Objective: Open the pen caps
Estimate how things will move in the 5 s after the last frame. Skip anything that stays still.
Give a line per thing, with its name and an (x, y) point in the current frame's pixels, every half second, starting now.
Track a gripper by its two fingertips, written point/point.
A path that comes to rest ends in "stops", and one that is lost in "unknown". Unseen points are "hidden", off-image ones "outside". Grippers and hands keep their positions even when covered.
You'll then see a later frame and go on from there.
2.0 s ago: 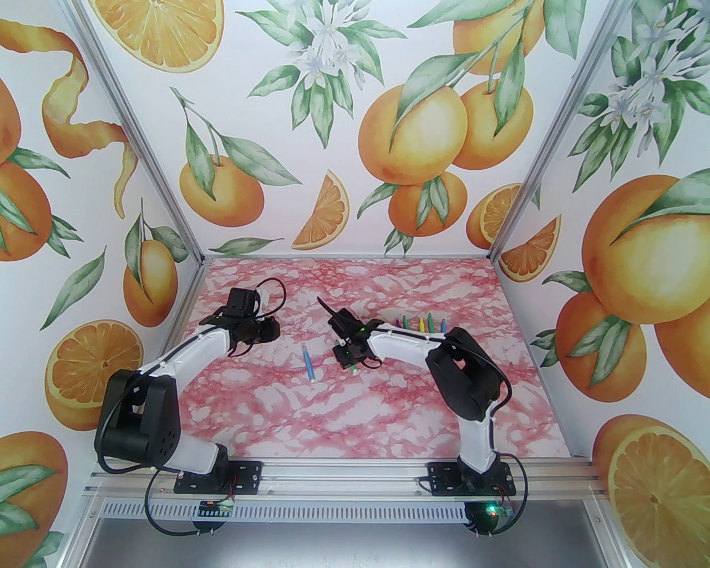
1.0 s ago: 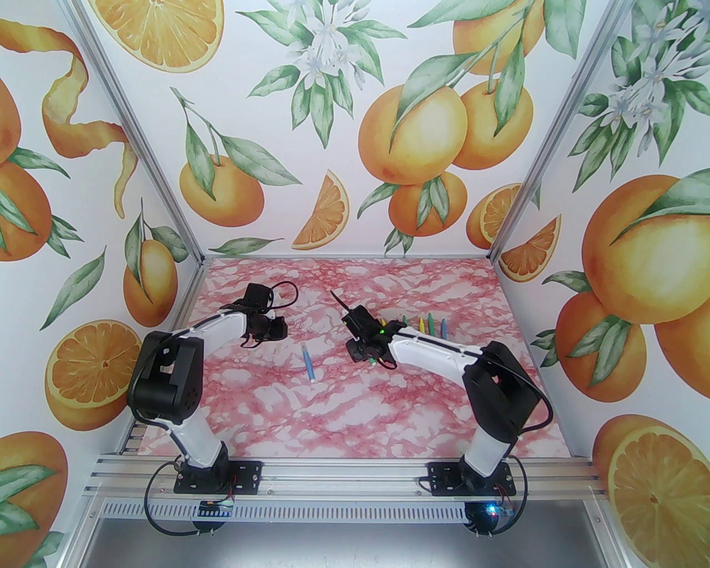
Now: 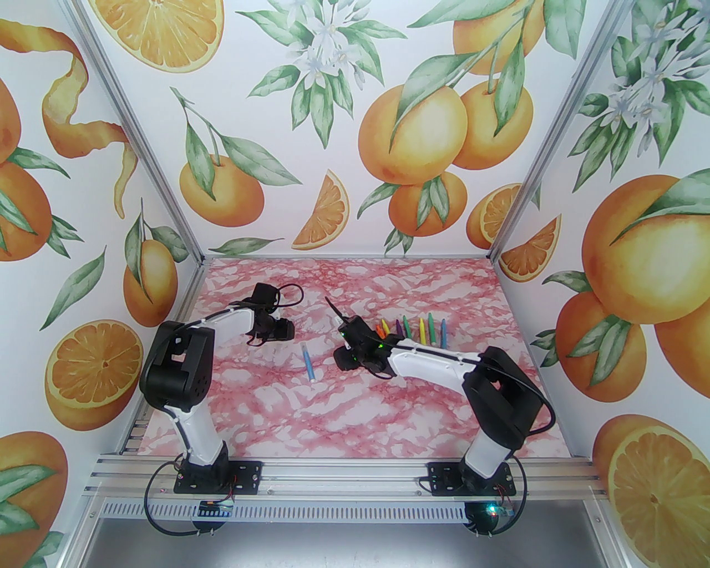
blue pen: (308, 363) (308, 363) hidden hidden hidden hidden (326, 352) (328, 348) (329, 344) stops
clear pen cap: (304, 346) (304, 346) hidden hidden hidden hidden (318, 335) (320, 331) (319, 327) stops
left gripper: (290, 325)/(292, 334) (281, 313)/(283, 324) (269, 312)/(272, 324) (261, 315)/(265, 327) (257, 315)/(261, 327) (260, 315)/(263, 327) (267, 310)/(272, 321) (285, 309)/(289, 319) (301, 308)/(304, 318) (317, 308)/(321, 319) (322, 308)/(324, 318)
right gripper: (338, 361)/(349, 354) (316, 368)/(327, 362) (305, 372)/(316, 367) (305, 373)/(316, 369) (307, 372)/(314, 369) (307, 371)/(313, 368) (321, 362)/(326, 359) (328, 355)/(334, 352) (330, 352)/(335, 349) stops

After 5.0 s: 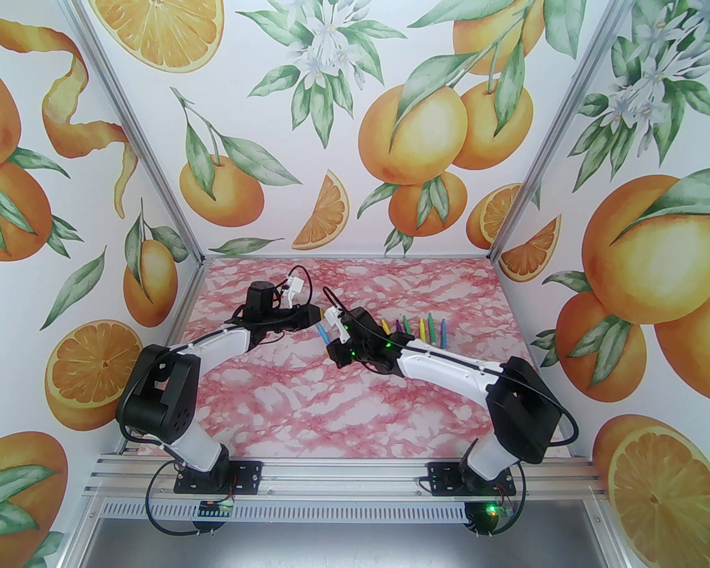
blue pen: (328, 341) (330, 339) (331, 338) (332, 337) (333, 337) (337, 346) (338, 358) (346, 348) (354, 348) (359, 349) (360, 350)
clear pen cap: (318, 323) (319, 322) (322, 321) (323, 319) (324, 318) (326, 318) (316, 307) hidden hidden hidden hidden
left gripper: (322, 308)/(324, 318) (323, 310)/(325, 318) (324, 311)/(326, 317) (325, 312)/(326, 316) (326, 311)/(327, 315) (328, 310)/(330, 314) (317, 298)/(318, 303) (295, 322)/(296, 326) (296, 330)/(297, 334) (296, 335)/(298, 340) (296, 335)/(298, 343)
right gripper: (330, 348)/(335, 345) (330, 347)/(335, 344) (330, 346)/(335, 343) (331, 345)/(336, 342) (332, 345)/(337, 342) (337, 355)/(343, 352) (339, 368)/(345, 365) (346, 357)/(352, 354) (353, 356)/(359, 352) (357, 355)/(363, 352) (358, 356)/(364, 352)

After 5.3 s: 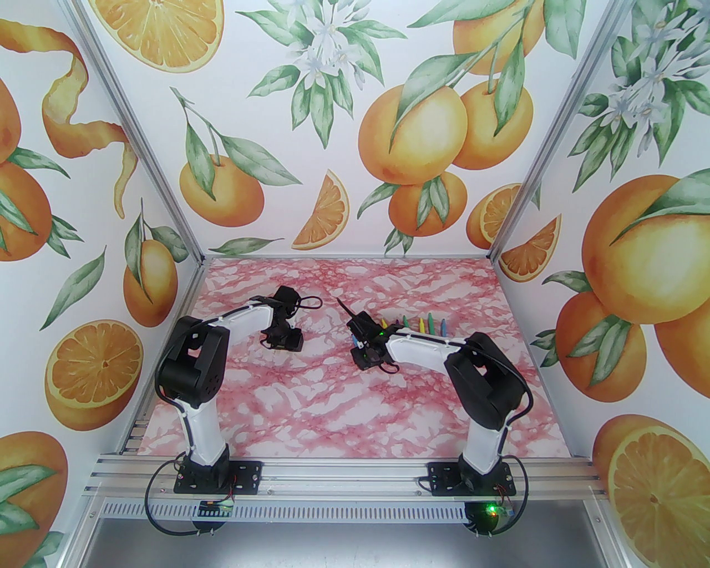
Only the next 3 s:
left gripper: (296, 335)/(298, 344) (296, 327)/(301, 336) (279, 318)/(293, 324) (244, 314)/(272, 316) (224, 318)/(263, 319) (222, 320)/(263, 320) (219, 319)/(261, 318)
right gripper: (358, 356)/(365, 353) (356, 345)/(367, 341) (365, 329)/(382, 324) (401, 319)/(431, 317) (428, 323)/(470, 326) stops

